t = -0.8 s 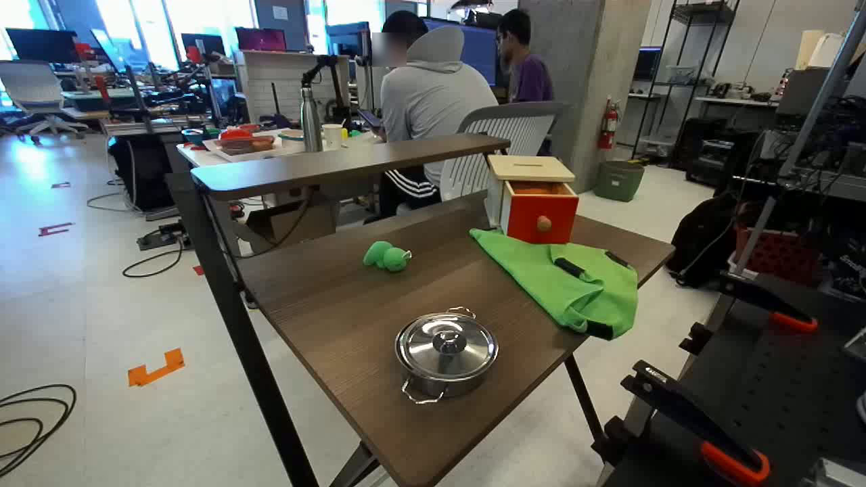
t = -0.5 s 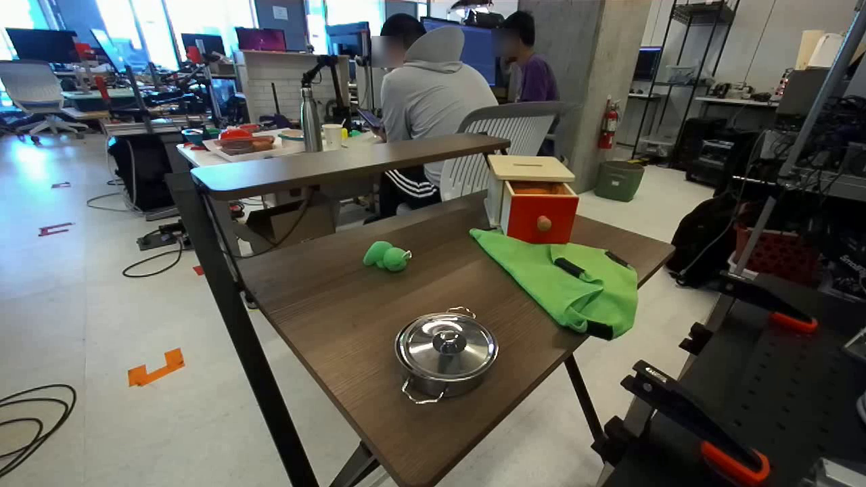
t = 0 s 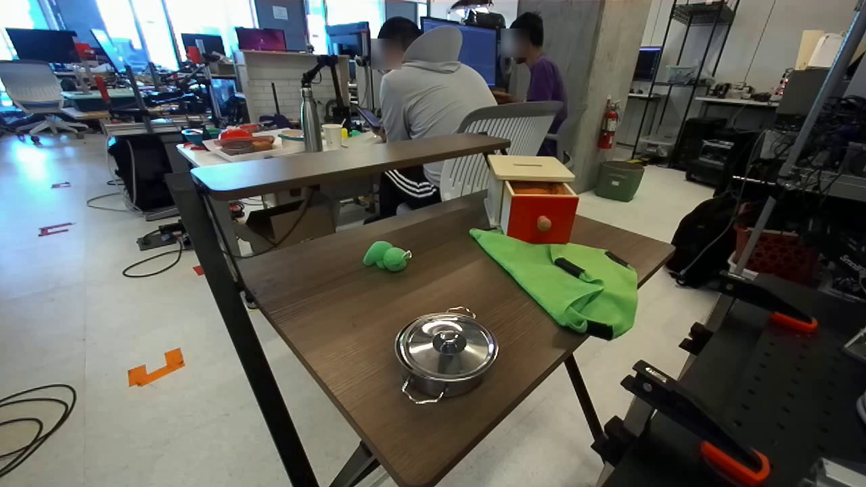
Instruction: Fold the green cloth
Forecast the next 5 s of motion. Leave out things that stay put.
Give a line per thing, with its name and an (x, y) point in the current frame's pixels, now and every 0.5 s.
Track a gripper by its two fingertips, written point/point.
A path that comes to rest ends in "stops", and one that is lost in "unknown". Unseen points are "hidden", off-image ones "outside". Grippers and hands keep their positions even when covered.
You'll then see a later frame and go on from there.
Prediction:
gripper: outside outside (833, 70)/(848, 72) (696, 156)/(723, 182) (682, 258)/(739, 312) (669, 288)/(722, 347) (636, 297)/(663, 353) (595, 311)/(599, 363) (575, 338)/(574, 362) (576, 357)/(576, 362) (577, 349)/(577, 354)

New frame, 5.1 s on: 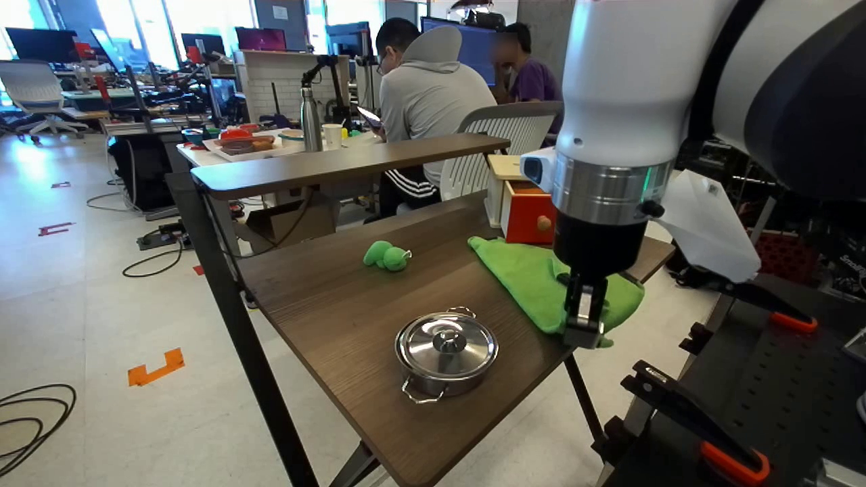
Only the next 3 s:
green cloth: (559, 285) (553, 271) (552, 271) (550, 276) (545, 271) stops
gripper: (574, 340)/(574, 345) (566, 263)/(565, 266) (560, 248)/(559, 251) (539, 259)/(538, 261) (524, 246)/(523, 249) (527, 252)/(516, 270) (528, 218)/(505, 247)

